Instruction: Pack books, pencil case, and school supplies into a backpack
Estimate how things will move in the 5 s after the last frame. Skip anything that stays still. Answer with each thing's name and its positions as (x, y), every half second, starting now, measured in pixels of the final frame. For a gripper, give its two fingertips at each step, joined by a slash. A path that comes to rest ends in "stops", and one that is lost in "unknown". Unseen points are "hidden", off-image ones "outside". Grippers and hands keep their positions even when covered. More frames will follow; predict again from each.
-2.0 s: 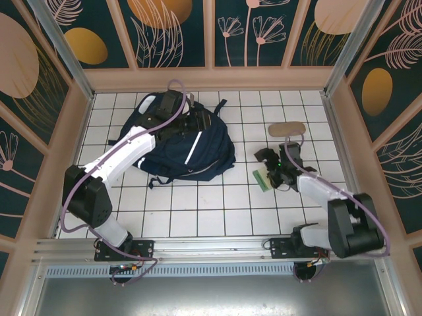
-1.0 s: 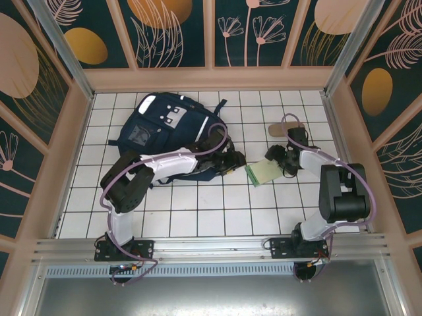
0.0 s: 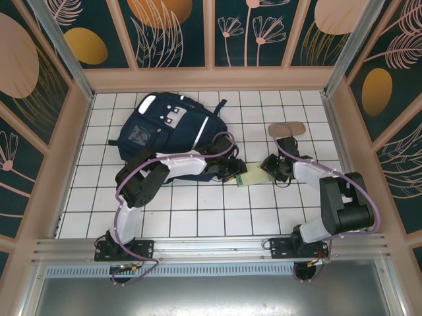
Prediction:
green and yellow notebook: (254, 173) (254, 170) (252, 165) (245, 137) (246, 138) (250, 142) (253, 147) (250, 151) (229, 150) (199, 137) hidden
left gripper: (245, 169)/(233, 179) (247, 165)/(240, 172) (245, 160)/(241, 167) (238, 133)/(237, 138) (239, 134)/(237, 138) (229, 140)/(226, 144) (219, 146)/(215, 149) (215, 141)/(211, 143) (189, 107)/(187, 111) (185, 103)/(184, 108) (187, 103)/(185, 107)
right gripper: (262, 166)/(274, 177) (260, 165)/(272, 178) (260, 157)/(276, 172) (263, 137)/(277, 160) (261, 138)/(272, 153) (265, 142)/(272, 152) (268, 146)/(272, 151) (265, 151)/(269, 155) (244, 149)/(247, 154) (210, 135)/(214, 140) (199, 125)/(202, 130)

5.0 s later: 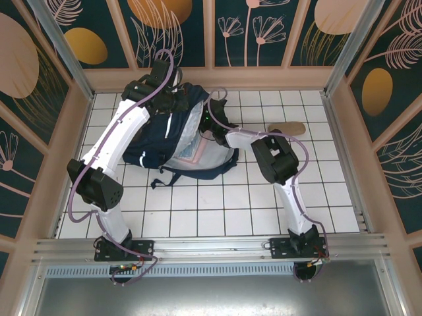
brown oblong case: (287, 129) (287, 129) (287, 129) (287, 129) (287, 129) (275, 131) (247, 136) (218, 141) (213, 152) (213, 152) (212, 155)
left gripper: (187, 103)/(185, 107) (187, 103)/(185, 107) (193, 107)/(193, 111) (194, 111)/(194, 116) (195, 116)/(195, 120) (196, 118)/(196, 123) (195, 117)/(195, 122) (194, 117)/(194, 121) (193, 118)/(193, 122) (191, 120)/(191, 125) (189, 124)/(189, 129)
right gripper: (199, 125)/(202, 130) (201, 119)/(204, 130) (235, 113)/(247, 125) (249, 116)/(261, 130) (263, 119)/(276, 134) (262, 123)/(275, 139) (237, 129)/(250, 143) (212, 135)/(225, 147) (211, 143)/(224, 156) (221, 131)/(229, 140) (226, 140)/(229, 144)

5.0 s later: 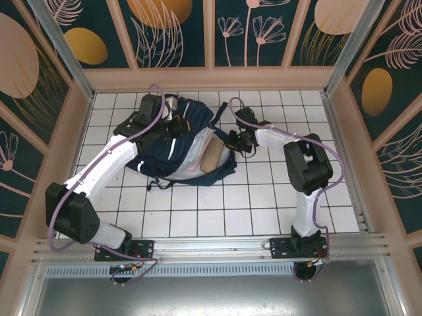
navy backpack: (179, 142) (197, 148) (214, 151) (213, 148) (217, 141) (218, 138) (211, 139) (210, 139) (212, 137) (219, 132) (224, 129)
brown oblong case: (212, 155) (226, 166) (229, 177) hidden hidden (254, 150) (250, 155) hidden hidden hidden hidden
left gripper: (189, 124)/(189, 129) (219, 124)/(218, 128) (238, 132)/(235, 137) (219, 130)/(216, 140) (190, 140)/(186, 154) (179, 149)/(171, 167) (181, 154)/(171, 172) (180, 158)/(172, 172) (181, 157)/(178, 162) (190, 149)/(187, 153) (195, 148)/(193, 153)
right gripper: (226, 140)/(229, 144) (245, 154)/(247, 159) (249, 176)/(251, 180) (255, 167)/(258, 172) (265, 144)/(267, 149) (260, 129)/(263, 134) (249, 140)/(252, 144) (242, 156)/(245, 161) (224, 167)/(227, 171) (219, 160)/(221, 166) (200, 162)/(202, 169)

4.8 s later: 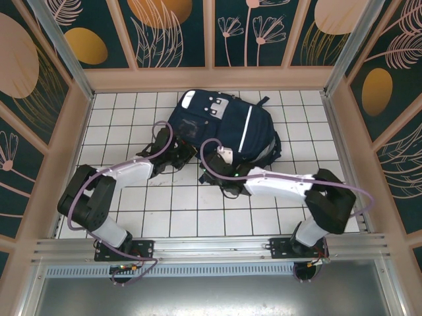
navy backpack: (224, 130) (226, 128) (227, 127) (227, 127) (216, 129) (206, 130) (211, 128) (216, 124) stops
left gripper: (195, 149)/(193, 153) (195, 148)/(193, 152) (195, 147)/(193, 152) (195, 147)/(192, 151) (182, 145)/(179, 149) (172, 144)/(169, 148) (180, 147)/(177, 151) (186, 148)/(184, 152) stops
right gripper: (201, 165)/(204, 173) (198, 158)/(200, 163) (195, 154)/(197, 157) (193, 153)/(196, 156) (206, 160)/(208, 163) (221, 164)/(224, 168) (223, 154)/(226, 159) (212, 147)/(216, 154) (190, 151)/(193, 160) (193, 162)/(196, 170) (191, 159)/(194, 167)

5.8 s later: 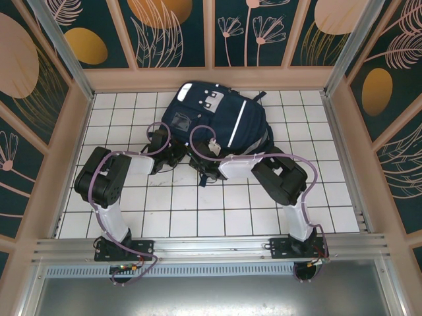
navy backpack: (216, 123) (207, 125) (197, 127) (187, 129) (187, 129) (186, 128) (186, 128) (186, 128) (184, 128) (176, 134) (172, 135)
left gripper: (187, 147)/(184, 151) (175, 146)/(172, 152) (163, 144)/(159, 153) (152, 143)/(147, 153) (171, 151)/(165, 166) (189, 157)/(181, 177) (195, 160)/(187, 179) (195, 161)/(188, 178) (190, 162)/(187, 169) (162, 163)/(158, 171) (154, 163)/(148, 177)
right gripper: (189, 156)/(191, 161) (195, 157)/(198, 162) (201, 159)/(204, 163) (208, 160)/(210, 165) (204, 166)/(206, 170) (201, 171)/(203, 175) (200, 171)/(202, 175) (201, 171)/(203, 175) (206, 171)/(208, 174) (218, 165)/(220, 169) (193, 170)/(196, 175)

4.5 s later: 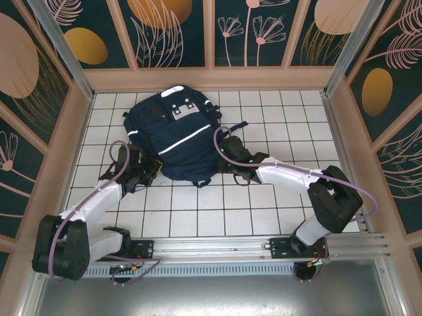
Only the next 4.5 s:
navy backpack: (176, 134) (172, 135) (169, 136) (169, 136) (169, 136) (169, 136) (169, 132) (178, 134) (187, 135) (192, 136)
left gripper: (162, 163)/(158, 171) (154, 163)/(148, 177) (151, 164)/(144, 183) (163, 168)/(158, 185) (158, 168)/(154, 179) (152, 167)/(148, 177) (148, 158)/(143, 171) (160, 154)/(150, 172) (171, 151)/(158, 174) (177, 149)/(162, 174)
right gripper: (218, 165)/(220, 169) (193, 170)/(196, 175) (174, 174)/(176, 179) (178, 174)/(181, 180) (196, 165)/(198, 170) (210, 143)/(212, 147) (209, 137)/(211, 142) (230, 131)/(235, 138) (250, 125)/(259, 134) (262, 122)/(274, 132)

